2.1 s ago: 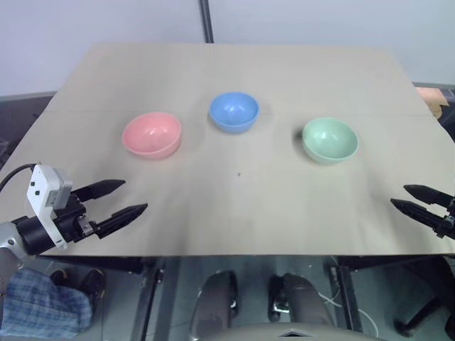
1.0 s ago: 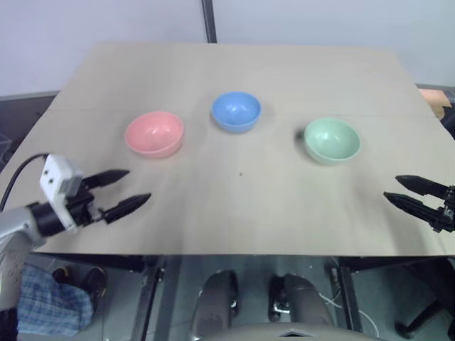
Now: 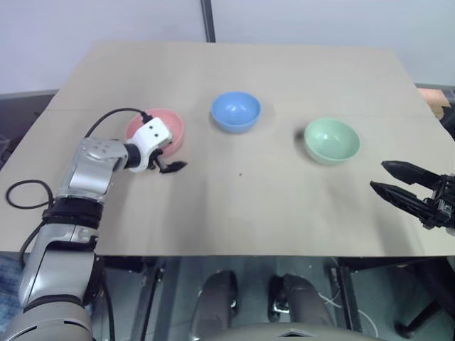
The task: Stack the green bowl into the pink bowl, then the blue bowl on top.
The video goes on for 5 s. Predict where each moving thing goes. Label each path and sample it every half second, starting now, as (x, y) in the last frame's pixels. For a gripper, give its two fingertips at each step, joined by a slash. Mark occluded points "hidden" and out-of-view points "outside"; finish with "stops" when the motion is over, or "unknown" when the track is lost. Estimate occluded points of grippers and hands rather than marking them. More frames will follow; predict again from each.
pink bowl: (155, 132) (163, 131) (230, 168) (246, 173) (247, 168) stops
green bowl: (330, 141) (330, 141) (330, 141) (330, 141) (330, 141) (330, 141) (330, 141) (322, 140) (282, 141) (236, 151) (244, 164)
left gripper: (171, 141)/(188, 163) (176, 141)/(185, 148) (227, 185)/(231, 195) (248, 193)/(244, 206) (250, 173)/(242, 205) (210, 158)/(210, 188) (169, 143)/(178, 170) (165, 146)/(175, 174) (168, 151)/(176, 179) (174, 152)/(181, 181) (177, 150)/(185, 178)
right gripper: (381, 163)/(370, 183) (383, 166)/(371, 185) (384, 163)/(372, 183) (382, 163)/(370, 182) (374, 160)/(362, 180) (347, 152)/(335, 169) (320, 143)/(309, 159) (311, 152)/(303, 166) (275, 159)/(270, 170) (228, 158)/(227, 175) (262, 126)/(256, 149)

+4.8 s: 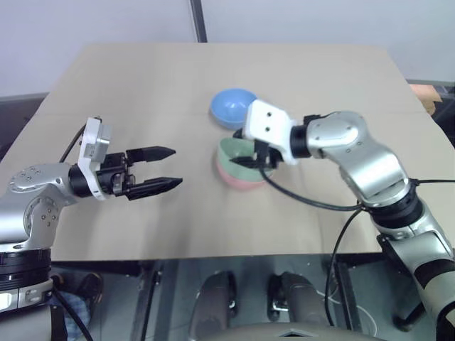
blue bowl: (239, 109) (239, 109) (239, 109) (239, 109) (239, 108) (243, 101) (251, 71) (251, 124) (249, 154) stops
left gripper: (176, 151)/(183, 180) (179, 148)/(188, 175) (193, 108)/(205, 137) (223, 99)/(228, 128) (232, 113)/(226, 137) (236, 115)/(234, 125) (246, 95)/(246, 104) (235, 141)/(235, 149) (247, 163)/(233, 177) (242, 143)/(226, 171) (205, 137)/(201, 170)
right gripper: (233, 135)/(229, 160) (306, 112)/(296, 132) (369, 145)/(356, 161) (382, 147)/(366, 164) (390, 141)/(373, 159) (390, 138)/(372, 156) (388, 137)/(371, 156) (386, 138)/(369, 157) (385, 137)/(368, 156) (384, 141)/(368, 161) (385, 150)/(371, 170)

